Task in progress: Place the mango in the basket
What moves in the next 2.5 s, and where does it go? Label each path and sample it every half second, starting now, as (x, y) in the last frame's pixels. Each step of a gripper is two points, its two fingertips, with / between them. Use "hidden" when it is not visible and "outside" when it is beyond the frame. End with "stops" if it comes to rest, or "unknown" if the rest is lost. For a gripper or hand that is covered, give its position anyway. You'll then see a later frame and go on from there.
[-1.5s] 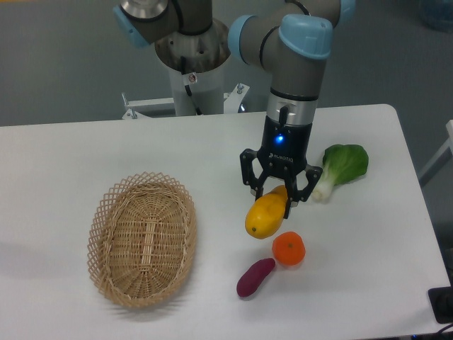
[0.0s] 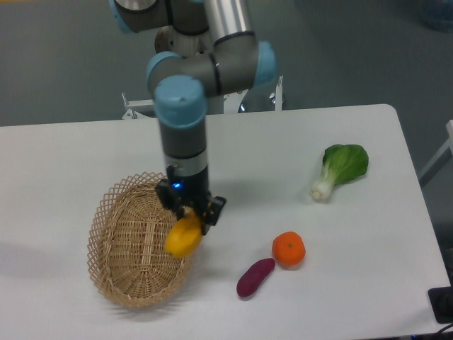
yellow mango: (185, 234) (145, 241) (134, 241) (141, 250) stops
gripper: (204, 230)/(184, 223) (165, 238)/(148, 229) (151, 240)/(135, 229) (166, 242)/(138, 224) (230, 239)/(196, 224) (306, 223)/(266, 204)

